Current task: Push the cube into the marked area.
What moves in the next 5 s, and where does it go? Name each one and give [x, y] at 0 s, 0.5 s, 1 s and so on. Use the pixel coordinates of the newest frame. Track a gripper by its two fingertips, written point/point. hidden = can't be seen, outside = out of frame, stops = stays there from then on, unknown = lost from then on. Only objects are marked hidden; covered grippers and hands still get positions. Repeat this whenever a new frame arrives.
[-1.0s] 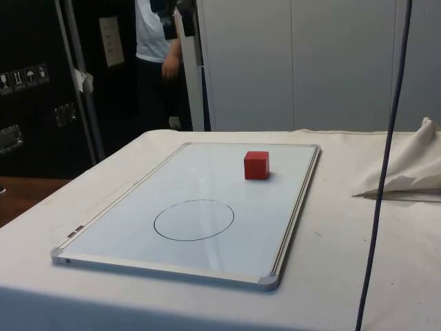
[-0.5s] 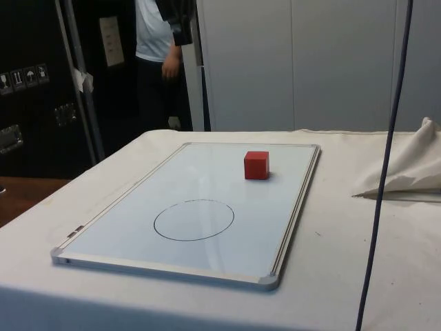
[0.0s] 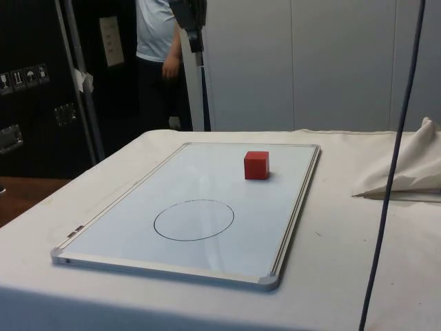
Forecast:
red cube: [256, 165] [256, 165] [256, 165] [256, 165] [256, 165] [256, 165] [256, 165] [256, 165] [253, 168] [250, 170] [247, 172]
robot gripper: [196, 52]/[200, 51] [217, 66]/[219, 65] [238, 84]/[240, 83] [255, 100]/[257, 100] [269, 120]/[271, 119] [273, 139]/[275, 139] [272, 150]/[274, 149] [270, 161]/[272, 160] [265, 163]/[268, 163] [261, 166]/[263, 165] [256, 168]/[259, 168]

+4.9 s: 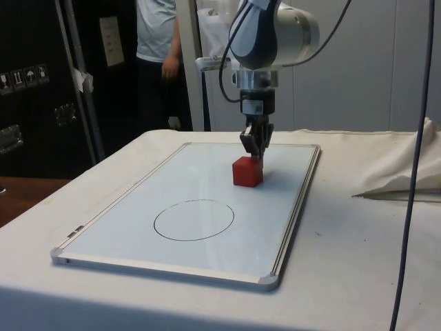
red cube: [247, 172] [246, 173] [243, 175] [231, 182] [219, 190] [208, 199] [196, 206] [191, 210] stops
robot gripper: [257, 168]/[260, 168] [254, 169]/[257, 168] [251, 172]/[254, 171] [237, 178]/[240, 177] [226, 185]/[230, 184] [216, 192]/[220, 190] [205, 198]/[209, 196] [202, 196]/[206, 194] [204, 188]/[208, 186] [203, 174]/[206, 173] [201, 161]/[205, 161]

